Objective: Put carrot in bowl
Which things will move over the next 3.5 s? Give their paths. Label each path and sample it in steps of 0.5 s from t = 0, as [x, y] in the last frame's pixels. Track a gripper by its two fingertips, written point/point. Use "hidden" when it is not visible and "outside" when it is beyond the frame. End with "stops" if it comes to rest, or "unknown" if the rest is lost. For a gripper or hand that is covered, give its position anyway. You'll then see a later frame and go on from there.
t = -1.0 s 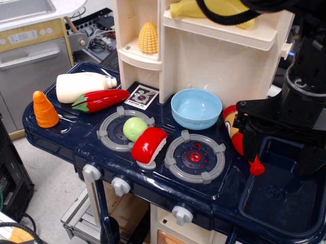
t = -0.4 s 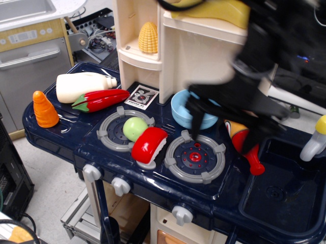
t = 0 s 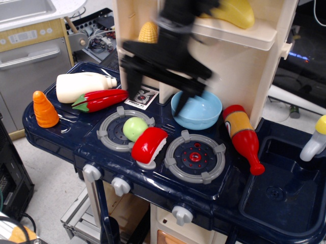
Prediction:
orange toy carrot: [45, 110] [45, 110] [45, 110] [49, 110] [66, 107] [137, 86] [201, 86] [199, 104]
black robot gripper: [131, 99]/[176, 116] [44, 81]/[79, 93] [20, 89]/[48, 99] [31, 103]/[53, 110] [55, 104]/[68, 106] [122, 83]/[144, 86] [187, 87]/[210, 90] [186, 86]/[222, 92]

